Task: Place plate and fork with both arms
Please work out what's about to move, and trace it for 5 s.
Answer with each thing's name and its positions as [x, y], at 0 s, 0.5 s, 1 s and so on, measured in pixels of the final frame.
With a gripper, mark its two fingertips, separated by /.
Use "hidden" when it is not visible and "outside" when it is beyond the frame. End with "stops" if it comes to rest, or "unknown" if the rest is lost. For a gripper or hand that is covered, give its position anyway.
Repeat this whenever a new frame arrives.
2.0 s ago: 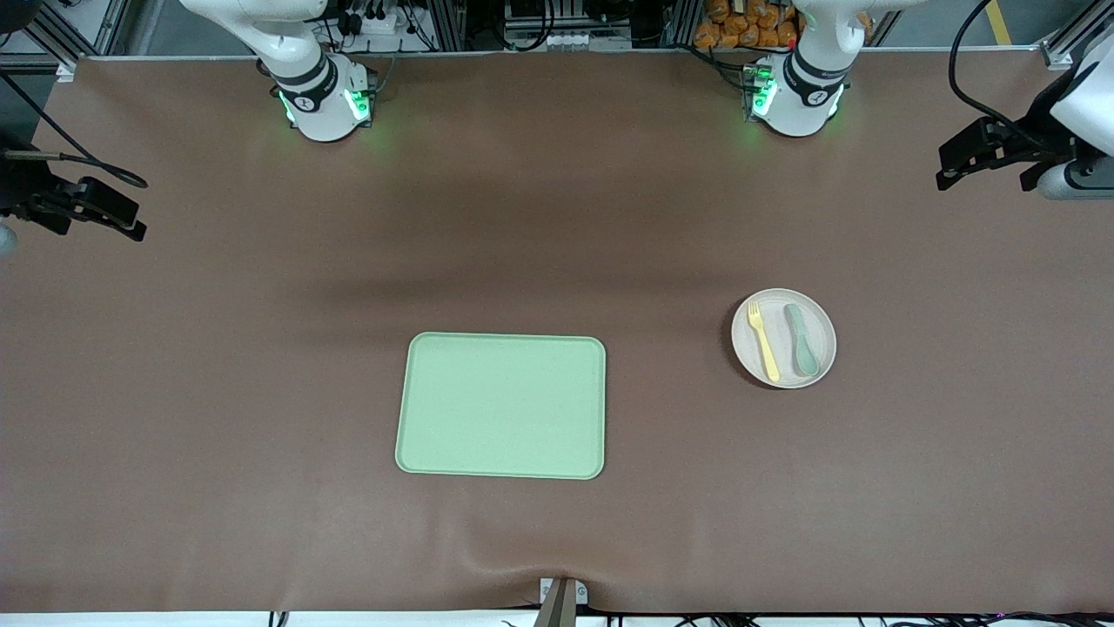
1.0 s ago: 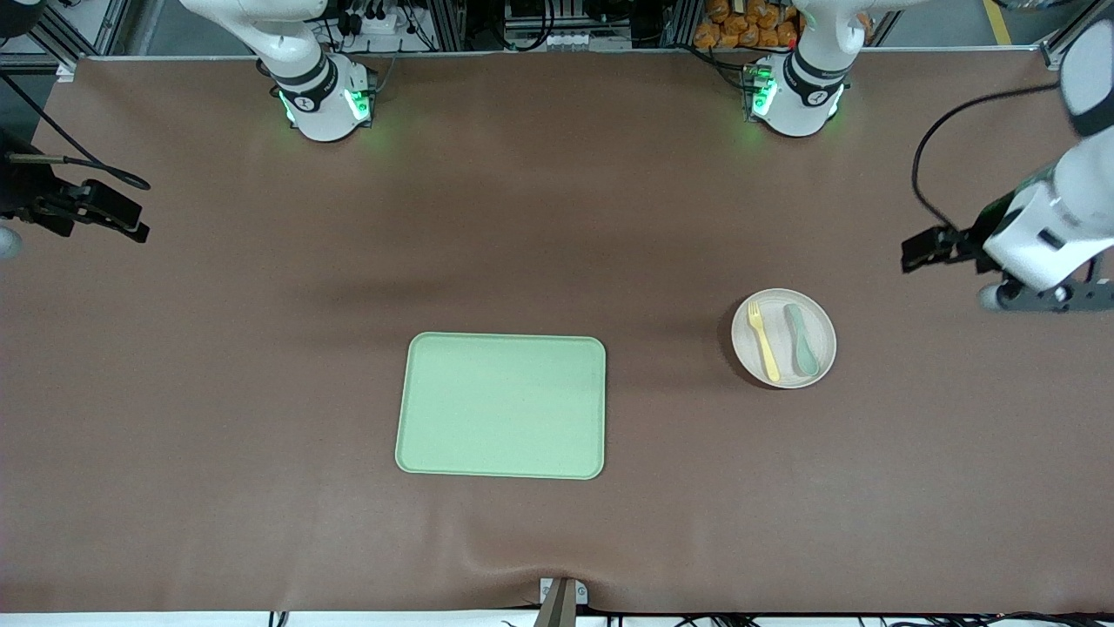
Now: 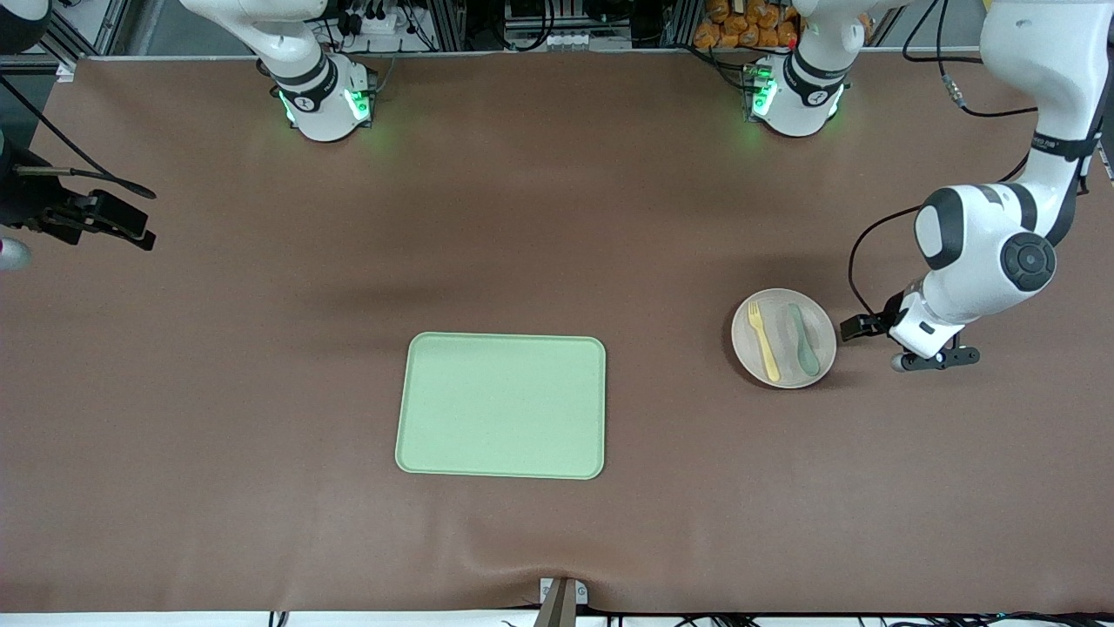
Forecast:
round beige plate: [783, 338] [783, 338] [783, 338] [783, 338] [781, 341] [775, 345] [757, 352] [706, 359] [621, 361] [556, 366] [547, 380]
yellow fork: [762, 341] [762, 341] [762, 341] [762, 341] [760, 345] [755, 348] [738, 356] [689, 363] [605, 365] [541, 369] [531, 383]
pale green spoon: [801, 340] [801, 340] [801, 340] [801, 340] [800, 342] [795, 345] [778, 351] [729, 358] [644, 360] [579, 366] [569, 380]
robot's left gripper: [844, 337]/[885, 332] [822, 339]/[853, 333] [821, 338]/[844, 333] [813, 337]/[830, 333] [814, 335]/[824, 333] [812, 336]/[816, 335] [800, 340]/[803, 340] [770, 353]/[773, 353] [668, 350]/[671, 350] [598, 358]/[602, 357] [587, 374]/[590, 374]

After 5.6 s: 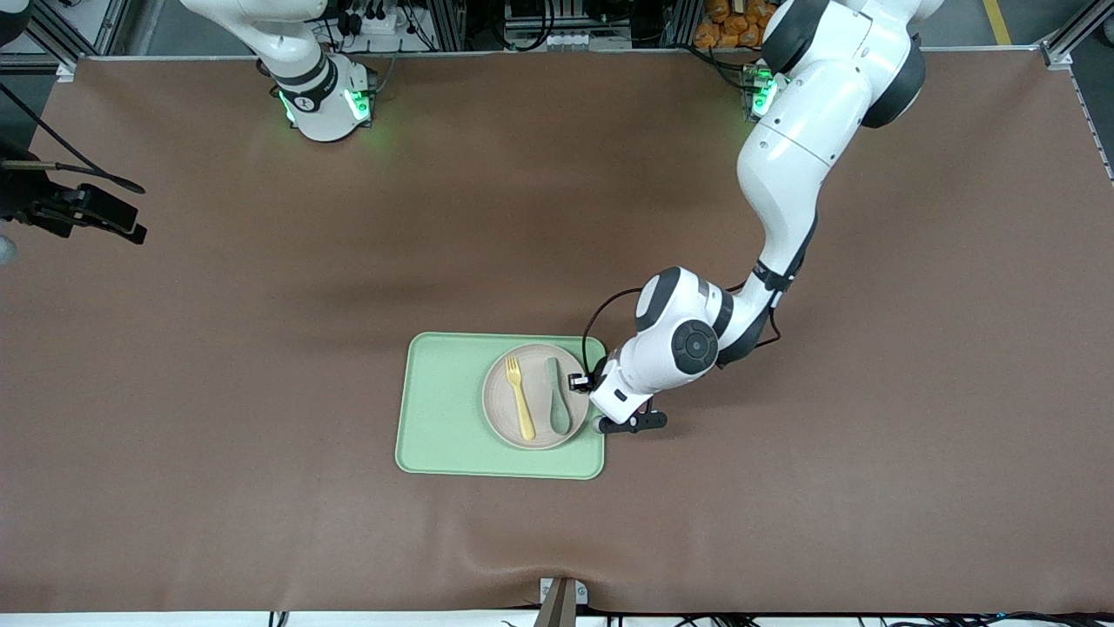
robot's left gripper: [579, 387]/[582, 386] [554, 385]/[586, 384] [649, 349]/[705, 348] [809, 286]/[874, 280] [862, 247]/[930, 246] [881, 246]/[950, 246] [893, 244]/[964, 248] [911, 243]/[983, 246] [934, 235]/[1007, 238] stops
robot's right gripper: [73, 231]/[141, 237] [73, 231]/[141, 237] [73, 231]/[141, 237] [73, 231]/[141, 237] [87, 233]/[152, 237] [141, 276]/[206, 274] [250, 346]/[310, 339] [394, 381]/[448, 375] [461, 416]/[512, 406] [482, 413]/[518, 403] [494, 406]/[522, 397]

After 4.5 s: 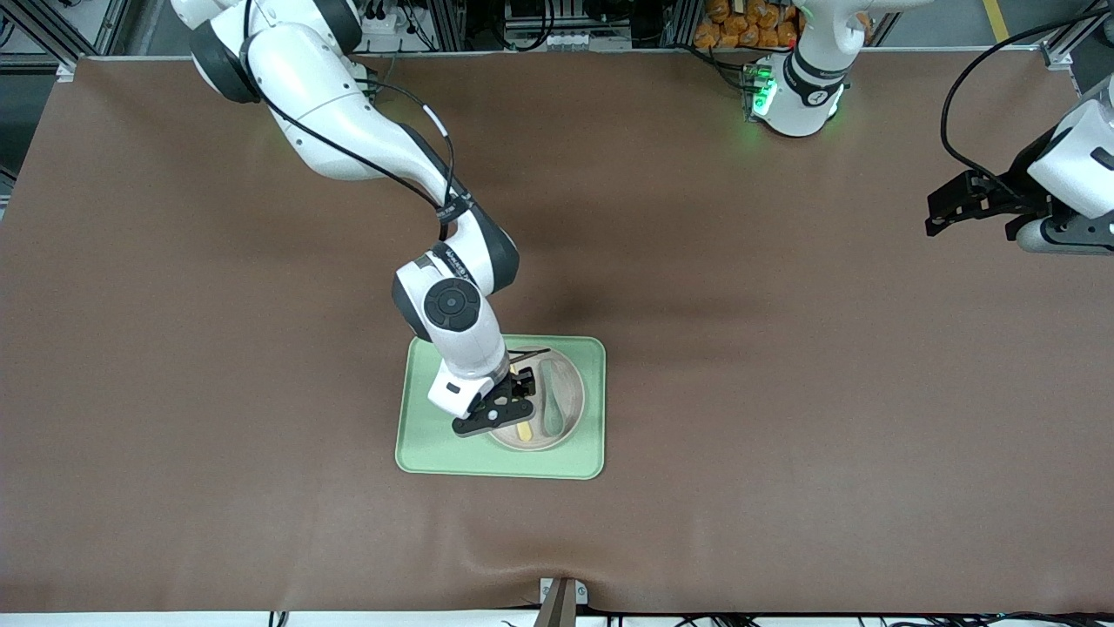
yellow fork: [515, 399] [515, 399] [515, 399] [515, 399] [503, 401] [478, 407] [452, 412] stops
robot's right gripper: [482, 413]/[519, 403] [494, 405]/[522, 397] [496, 402]/[522, 394] [502, 400]/[520, 394] [508, 399]/[515, 397] [496, 405]/[503, 404] [446, 409]/[453, 408] [436, 407]/[454, 406] [365, 423]/[415, 426] [263, 389]/[320, 395] [148, 334]/[209, 345]

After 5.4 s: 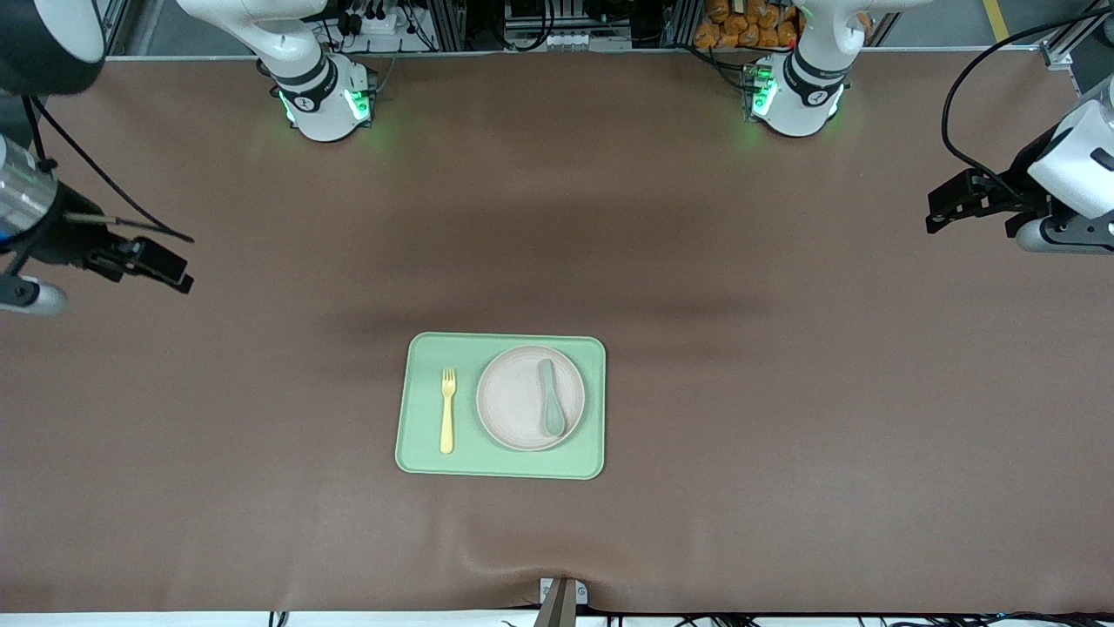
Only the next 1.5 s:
robot's right gripper: [123, 274]/[186, 284] [78, 246]/[144, 253] [68, 228]/[136, 234] [56, 223]/[128, 225]

